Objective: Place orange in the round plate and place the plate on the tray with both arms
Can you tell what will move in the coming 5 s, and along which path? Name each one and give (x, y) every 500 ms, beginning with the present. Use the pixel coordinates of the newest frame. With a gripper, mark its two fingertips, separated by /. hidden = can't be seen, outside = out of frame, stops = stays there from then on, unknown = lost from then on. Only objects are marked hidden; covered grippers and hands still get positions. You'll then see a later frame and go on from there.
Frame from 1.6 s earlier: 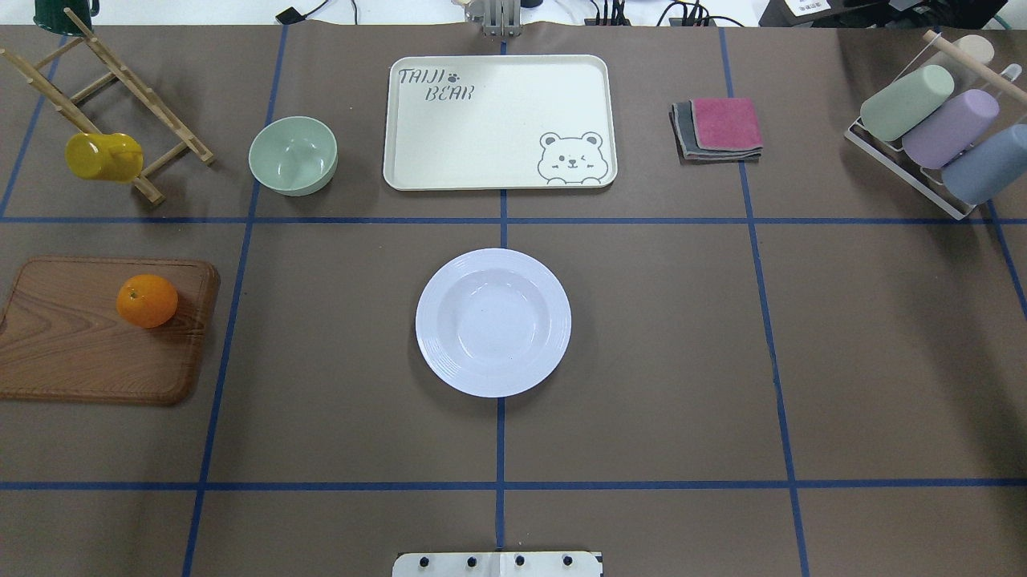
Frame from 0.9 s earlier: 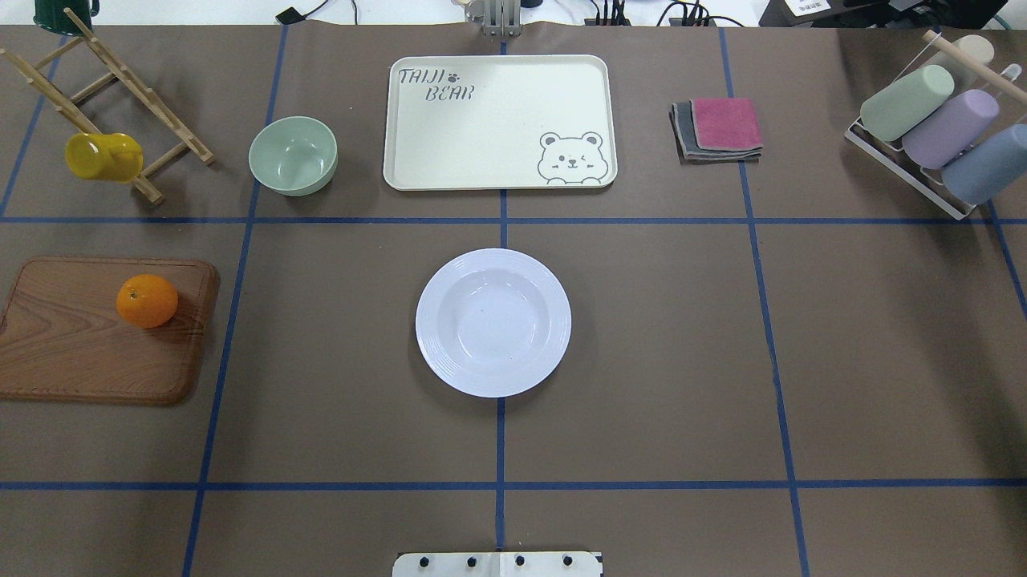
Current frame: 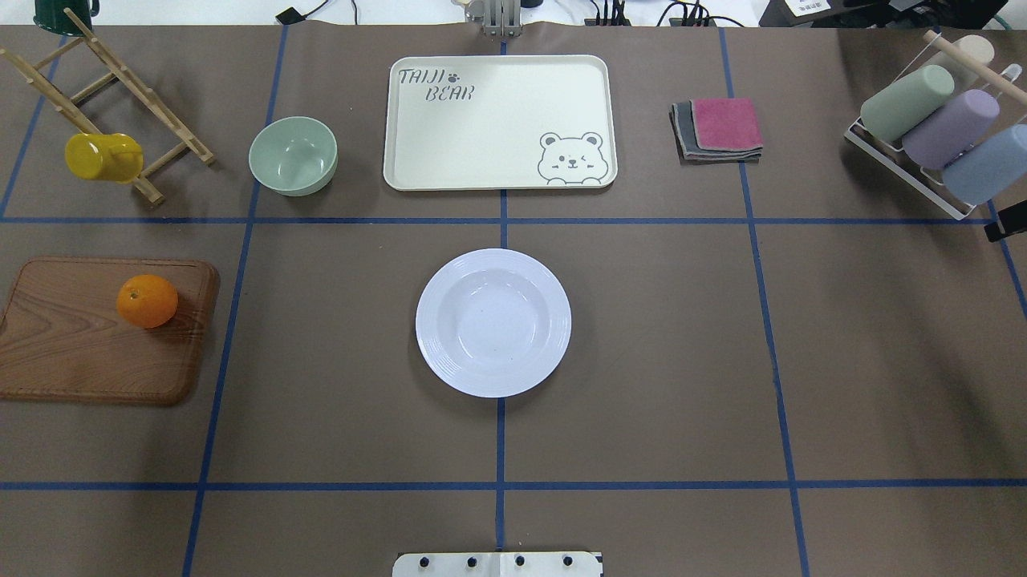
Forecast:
orange: (148, 301) (148, 301) (148, 301) (148, 301) (162, 295) (219, 272) (344, 275) (462, 296) (489, 312) stops
robot's left gripper: outside outside/(38, 275) (91, 277)/(144, 287) (120, 290)/(174, 301) (131, 297)/(178, 308) (186, 274)/(234, 280) (364, 276)/(416, 273) (440, 299)/(491, 295) (472, 319)/(522, 315) (467, 312)/(527, 308) (376, 283)/(441, 288)
robot's right gripper: (996, 233)/outside (957, 239)/(1019, 231) (958, 239)/(1020, 231) (958, 239)/(1021, 231) (958, 239)/(1021, 231) (949, 234)/(1010, 224) (898, 236)/(952, 224) (848, 241)/(900, 232) (833, 243)/(884, 233) (820, 240)/(872, 232) (769, 221)/(819, 228)

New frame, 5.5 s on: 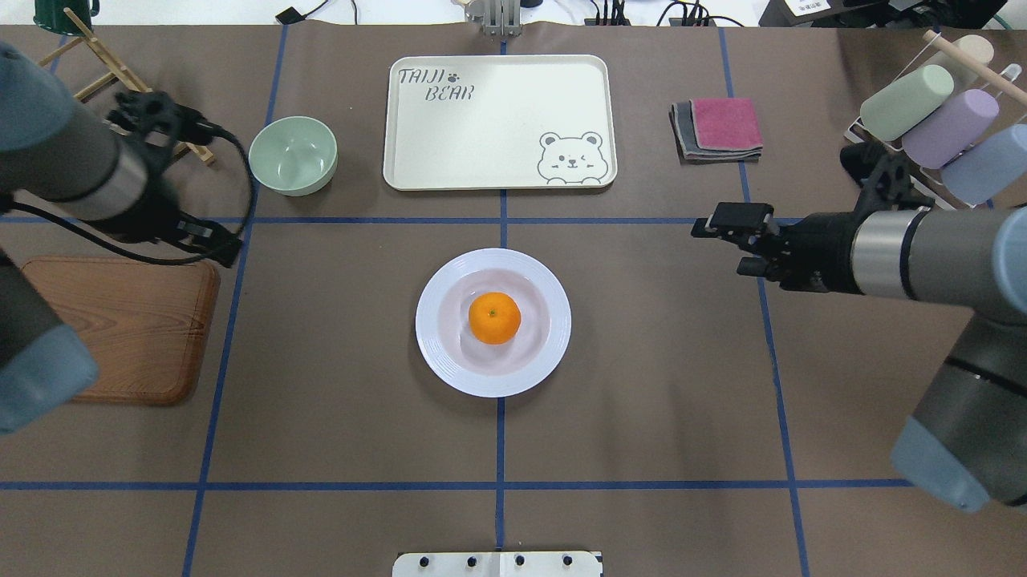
orange: (494, 317) (494, 317) (494, 317) (494, 317) (494, 317) (486, 310) (480, 297) (481, 283) (477, 273) (483, 242) (491, 183)
white round plate: (493, 322) (493, 322) (493, 322) (493, 322) (493, 322) (484, 315) (476, 305) (471, 298) (469, 290) (481, 261) (487, 199)
robot's left gripper: (167, 237)/(235, 260) outside outside outside outside outside outside outside outside outside outside
robot's right gripper: (697, 230)/(740, 263) (622, 286)/(655, 327) (589, 338)/(619, 378) (550, 358)/(570, 398) (548, 337)/(567, 374) (537, 320)/(553, 351) (539, 329)/(542, 335) (533, 323)/(539, 335) (532, 308)/(533, 311) (546, 272)/(547, 275) (548, 214)/(549, 216)

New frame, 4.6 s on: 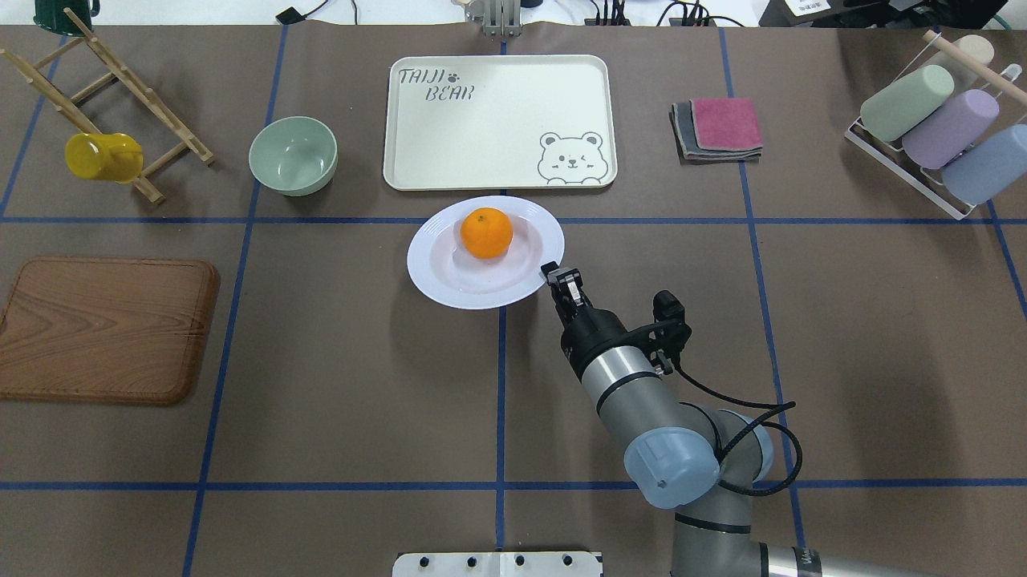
orange: (486, 232) (492, 168) (497, 105) (500, 90) (503, 97) stops
white round plate: (485, 252) (487, 184) (490, 117) (490, 102) (489, 110) stops
robot's right gripper: (548, 264)/(549, 266) (549, 196)/(549, 198) (538, 127)/(538, 129) (527, 112)/(528, 114) (511, 121)/(527, 153) (544, 151)/(592, 187) (675, 139)/(741, 151) (880, 148)/(952, 139) outside outside outside

